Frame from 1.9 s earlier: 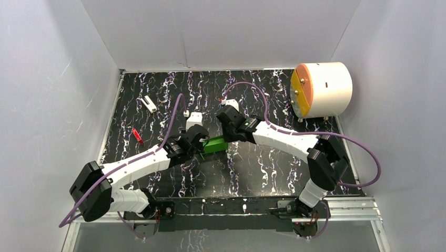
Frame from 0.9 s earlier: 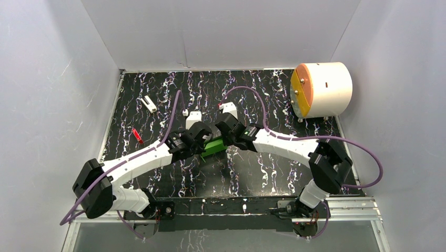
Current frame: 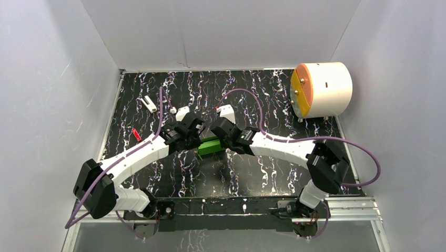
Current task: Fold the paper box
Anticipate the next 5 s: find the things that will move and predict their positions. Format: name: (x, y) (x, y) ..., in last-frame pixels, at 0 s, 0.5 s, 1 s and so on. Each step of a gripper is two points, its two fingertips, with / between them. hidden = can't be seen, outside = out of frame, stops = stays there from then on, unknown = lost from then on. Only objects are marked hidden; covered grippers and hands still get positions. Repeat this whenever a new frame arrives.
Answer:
green paper box: (211, 146) (211, 146) (211, 146) (211, 147) (212, 148) (213, 149) (214, 150) (216, 151) (218, 150) (221, 148) (222, 149)
robot's left gripper: (197, 143)/(198, 142) (196, 144)/(197, 143) (196, 143)/(198, 143) (197, 144)/(198, 144) (197, 146)/(198, 146) (201, 148)/(202, 147) (202, 151)/(204, 151) (204, 154)/(206, 154) (202, 151)/(203, 151) (203, 148)/(204, 147) (205, 147)/(207, 147)
robot's right gripper: (225, 139)/(225, 139) (224, 139)/(224, 139) (224, 139)/(224, 139) (224, 139)/(224, 139) (225, 139)/(225, 139) (227, 139)/(227, 139) (228, 139)/(228, 139) (228, 139)/(228, 139) (228, 138)/(228, 138) (232, 137)/(232, 137) (236, 139)/(236, 139)

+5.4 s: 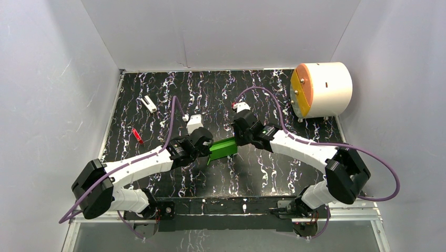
robot's left gripper: (206, 147)/(207, 147) (207, 147)/(208, 147) (207, 149)/(209, 149) (200, 153)/(209, 152) (196, 147)/(207, 145) (203, 139)/(213, 138) (212, 138)/(220, 138) (212, 133)/(220, 131) (215, 143)/(222, 141) (214, 148)/(221, 145) (212, 147)/(219, 143)
robot's right gripper: (237, 138)/(237, 138) (236, 139)/(236, 139) (238, 141)/(238, 141) (236, 141)/(239, 140) (231, 143)/(241, 139) (233, 139)/(245, 136) (235, 155)/(243, 156) (232, 147)/(238, 150) (231, 147)/(235, 149) (228, 147)/(230, 148) (224, 144)/(225, 145)

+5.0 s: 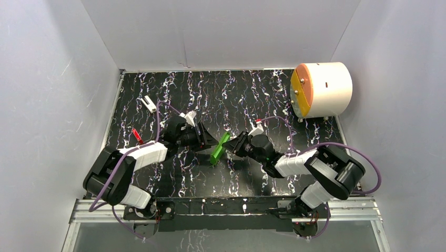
robot's right gripper: (223, 144)/(225, 145) (218, 143)/(219, 143) (217, 143)/(218, 144) (216, 143)/(218, 144) (215, 143)/(217, 144) (215, 143)/(216, 144) (216, 141)/(218, 142) (218, 128)/(228, 132) (213, 125)/(223, 130) (215, 128)/(219, 130) (217, 129)/(218, 130)

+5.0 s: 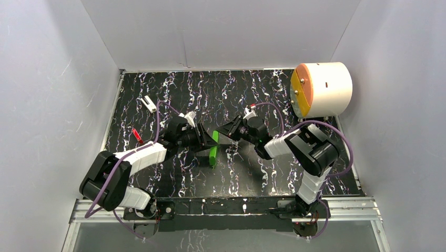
robot's right gripper: (217, 129)/(218, 130) (216, 129)/(217, 129) (213, 127)/(218, 129) (212, 147)/(220, 148) (212, 153)/(219, 154) (216, 153)/(216, 153) (218, 145)/(220, 145) (213, 125)/(219, 128) (213, 127)/(217, 130) (216, 130)/(218, 132) (215, 130)/(217, 131)

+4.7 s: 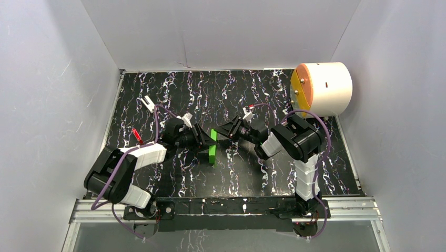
green paper box: (213, 147) (213, 147) (210, 144) (208, 142) (208, 141) (208, 141) (212, 139) (215, 138) stops
robot's left gripper: (209, 147)/(215, 142) (209, 147)/(214, 143) (205, 145)/(212, 141) (197, 141)/(209, 136) (198, 135)/(210, 131) (205, 136)/(214, 136) (215, 131)/(219, 134) (219, 134)/(221, 141) (218, 133)/(225, 148) (193, 118)/(212, 126) (152, 120)/(173, 115)
robot's right gripper: (216, 130)/(218, 132) (215, 130)/(217, 131) (217, 127)/(218, 128) (224, 115)/(234, 115) (238, 123)/(252, 122) (246, 126)/(261, 125) (255, 125)/(272, 124) (264, 125)/(282, 124) (268, 124)/(287, 124) (275, 123)/(297, 122) (287, 122)/(310, 123)

